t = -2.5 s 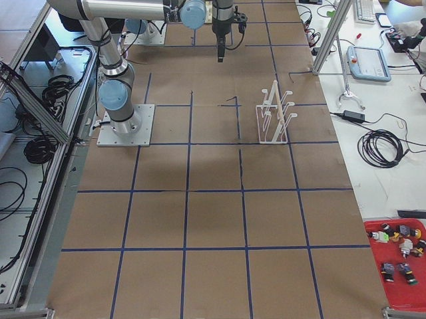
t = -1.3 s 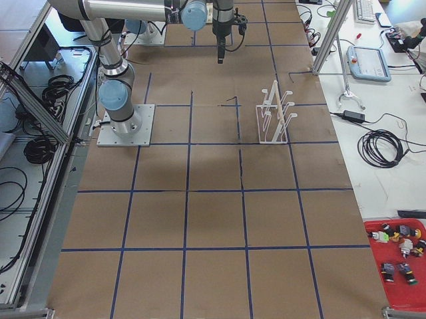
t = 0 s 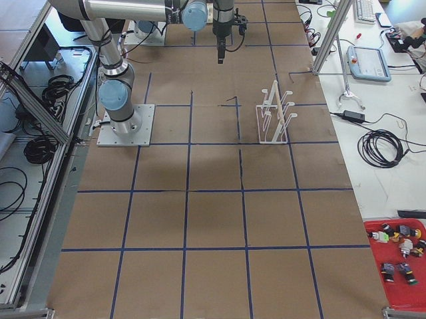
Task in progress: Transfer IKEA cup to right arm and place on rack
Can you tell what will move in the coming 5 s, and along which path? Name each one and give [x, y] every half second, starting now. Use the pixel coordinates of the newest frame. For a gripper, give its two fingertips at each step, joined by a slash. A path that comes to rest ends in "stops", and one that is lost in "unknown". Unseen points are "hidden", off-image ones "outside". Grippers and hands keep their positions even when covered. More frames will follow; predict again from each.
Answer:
robot's left gripper: outside outside [232, 3]/[231, 10] [228, 7]/[228, 14] [226, 9]/[227, 16] [226, 12]/[226, 15] [230, 6]/[230, 6] outside outside outside outside
robot's right gripper: [220, 50]/[220, 63] [220, 50]/[220, 63] [220, 51]/[220, 63] [220, 51]/[220, 63] [220, 51]/[220, 63] [220, 51]/[220, 63] [221, 50]/[221, 63] [233, 43]/[234, 58] [241, 33]/[240, 51] [244, 21]/[238, 41] [242, 18]/[234, 36]

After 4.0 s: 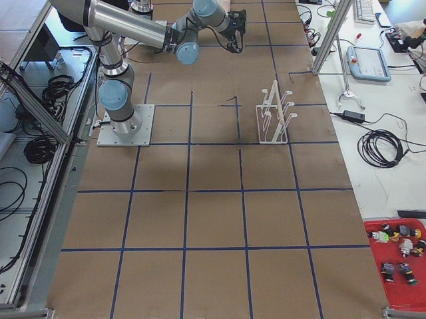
light blue cup: hidden hidden [254, 5] [249, 9] [242, 16] [234, 23] [233, 23] [234, 23] [234, 23] [234, 23] [238, 24]
robot's left gripper: outside outside outside [242, 8]/[242, 8] [229, 16]/[229, 16] stops
robot's right gripper: [242, 32]/[240, 50] [244, 21]/[238, 40] [242, 18]/[233, 36] [240, 17]/[230, 34] [237, 15]/[228, 32] [240, 17]/[230, 33] [240, 16]/[230, 32] [241, 16]/[230, 32] [242, 16]/[231, 31] stops

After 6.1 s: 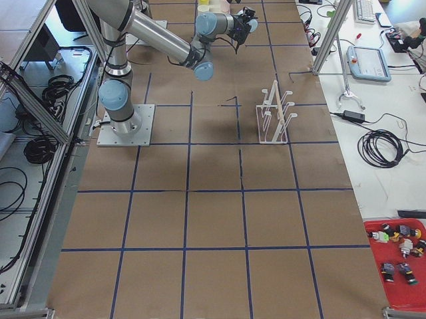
light blue cup: [250, 25] [267, 35] [277, 47] [286, 61] [294, 74] [291, 83] [289, 92] [287, 100] stops
robot's left gripper: [241, 3]/[233, 3] outside outside outside outside outside outside outside outside outside outside
robot's right gripper: [257, 19]/[251, 32] [271, 28]/[268, 43] [287, 38]/[289, 52] [298, 54]/[302, 65] [299, 68]/[303, 79] [299, 76]/[302, 87] [295, 79]/[299, 91] [294, 76]/[299, 91] [296, 67]/[300, 83] [291, 46]/[296, 62] [271, 27]/[273, 47]

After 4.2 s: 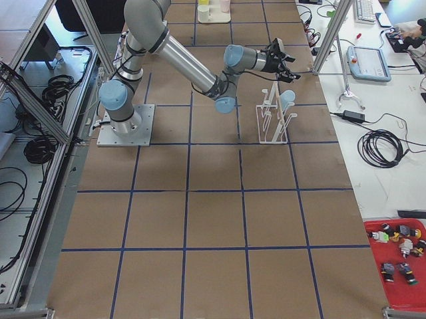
robot's left gripper: outside outside outside/[206, 1] [207, 7]/[206, 14] [207, 11]/[206, 18] [204, 12]/[203, 16] [206, 7]/[206, 8] outside outside outside outside
robot's right gripper: [295, 61]/[300, 77] [285, 38]/[289, 55] [265, 21]/[264, 42] [256, 7]/[254, 29] outside/[252, 21] outside/[252, 20] [258, 6]/[253, 26] [258, 6]/[253, 26] [258, 8]/[253, 27] [253, 9]/[248, 28] [250, 10]/[244, 29]

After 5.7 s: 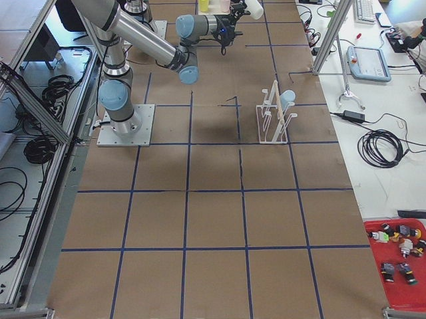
white cup: [254, 8] [250, 12] [250, 14] [250, 15] [251, 15] [251, 15] [251, 15] [251, 15] [251, 15] [254, 16] [263, 20]
robot's left gripper: [248, 9]/[247, 9] [244, 13]/[243, 13] [243, 14]/[243, 14] [243, 13]/[242, 13] [243, 13]/[242, 13] [243, 13]/[242, 13] [243, 13]/[242, 13] [243, 12]/[242, 12] [246, 9]/[241, 10] [249, 3]/[239, 5] outside
robot's right gripper: [250, 15]/[243, 33] [248, 15]/[240, 32] [250, 14]/[242, 30] [254, 12]/[245, 27] [258, 10]/[249, 26] [261, 9]/[252, 25] [261, 11]/[253, 25] [260, 14]/[254, 24] [260, 14]/[255, 23] [261, 15]/[255, 24] [271, 19]/[266, 29]

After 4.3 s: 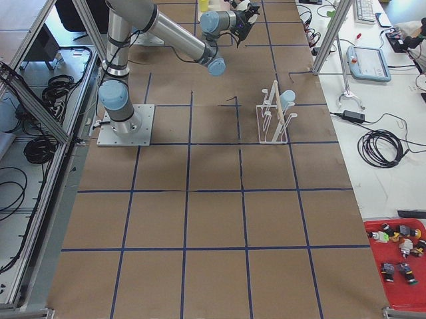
white cup: [251, 15] [260, 19] [270, 24] [285, 37] [298, 56] [306, 75] [304, 87] [303, 98] [301, 105] [299, 109] [298, 111]
robot's left gripper: [248, 6]/[238, 7] outside outside outside outside stops
robot's right gripper: [260, 14]/[255, 23] [266, 18]/[261, 27] [282, 22]/[278, 34] [297, 34]/[296, 46] [308, 49]/[310, 60] [322, 67]/[326, 77] [321, 80]/[324, 89] [314, 89]/[317, 98] [313, 95]/[316, 104] [310, 100]/[313, 109] [306, 99]/[310, 113]

